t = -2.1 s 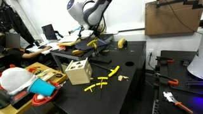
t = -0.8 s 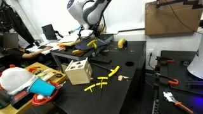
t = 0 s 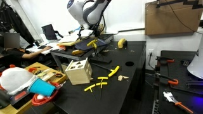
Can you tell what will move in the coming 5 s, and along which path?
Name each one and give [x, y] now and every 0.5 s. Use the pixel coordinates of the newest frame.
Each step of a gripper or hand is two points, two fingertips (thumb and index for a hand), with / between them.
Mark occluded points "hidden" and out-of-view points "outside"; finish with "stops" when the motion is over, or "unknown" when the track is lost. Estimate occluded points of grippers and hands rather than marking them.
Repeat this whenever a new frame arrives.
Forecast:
human hand on the right: [49, 47]/[52, 47] [44, 45]/[47, 44] [39, 46]/[42, 45] [39, 46]/[42, 46] [38, 47]/[41, 46] [39, 47]/[42, 46] [40, 46]/[43, 46] [41, 46]/[44, 46] [40, 46]/[43, 46] [39, 47]/[42, 46] [39, 47]/[41, 46]
human hand on the left: outside [32, 42]/[33, 40] [34, 49]/[36, 48] stops

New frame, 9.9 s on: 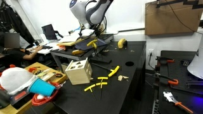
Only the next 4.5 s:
gripper: [99, 37]/[98, 38] [99, 40]/[98, 40] [101, 40]/[96, 40] [101, 40]/[93, 40] [99, 38]/[90, 38] [94, 33]/[84, 35] [94, 28]/[84, 32] [96, 20]/[86, 24] [94, 14]/[86, 17] [93, 14]/[86, 16]

